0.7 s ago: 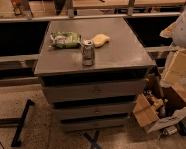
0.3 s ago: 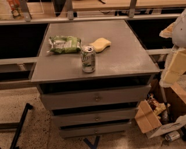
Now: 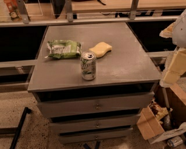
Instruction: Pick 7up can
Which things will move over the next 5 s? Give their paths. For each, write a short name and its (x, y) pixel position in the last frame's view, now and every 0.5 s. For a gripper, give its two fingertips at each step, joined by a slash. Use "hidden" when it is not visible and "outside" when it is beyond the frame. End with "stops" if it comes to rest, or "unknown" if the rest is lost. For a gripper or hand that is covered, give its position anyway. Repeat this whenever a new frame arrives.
robot gripper: (160, 35)/(163, 86) (160, 35)/(163, 86) (155, 37)/(155, 85) (146, 41)/(144, 86) (135, 47)/(132, 87) (129, 53)/(126, 87) (122, 58)/(120, 88) (118, 70)/(118, 79) (117, 73)/(117, 75) stops

